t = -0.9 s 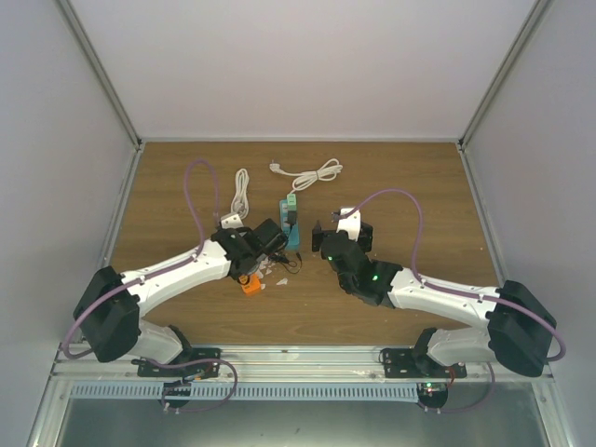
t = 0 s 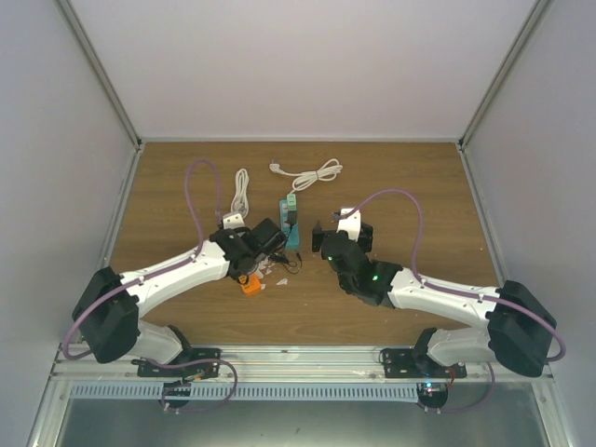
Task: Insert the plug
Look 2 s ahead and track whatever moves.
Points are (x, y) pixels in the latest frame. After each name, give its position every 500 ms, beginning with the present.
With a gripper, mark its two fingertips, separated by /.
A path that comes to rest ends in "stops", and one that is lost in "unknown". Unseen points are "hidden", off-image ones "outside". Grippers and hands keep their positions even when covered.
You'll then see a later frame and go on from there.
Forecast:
robot's left gripper: (234, 254)/(244, 250) (227, 274)/(251, 269) (222, 245)/(260, 241) (246, 220)/(281, 225) (267, 206)/(301, 215)
robot's right gripper: (319, 222)/(356, 221) (318, 225)/(355, 222) (318, 225)/(355, 223) (286, 244)/(316, 226) (303, 226)/(333, 215)

